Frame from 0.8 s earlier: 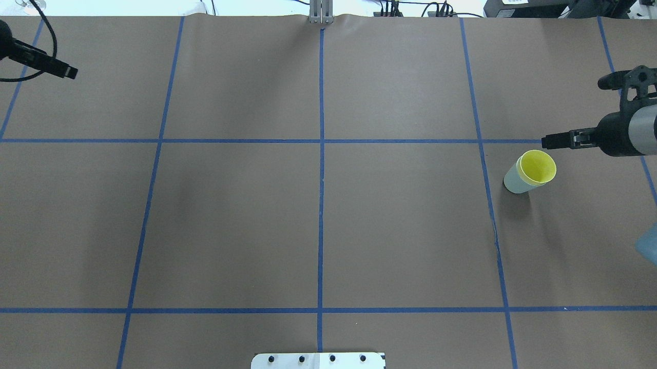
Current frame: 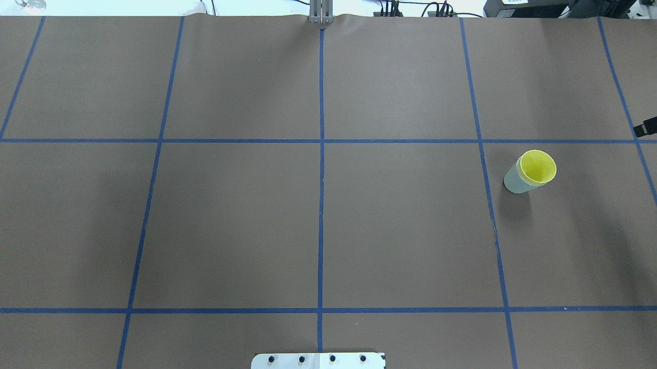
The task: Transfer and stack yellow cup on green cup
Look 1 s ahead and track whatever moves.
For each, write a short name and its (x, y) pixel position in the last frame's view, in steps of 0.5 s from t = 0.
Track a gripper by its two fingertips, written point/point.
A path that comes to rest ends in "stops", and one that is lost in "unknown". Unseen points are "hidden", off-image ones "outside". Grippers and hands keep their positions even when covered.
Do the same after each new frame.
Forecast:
robot's right gripper: (639, 133)/outside outside outside

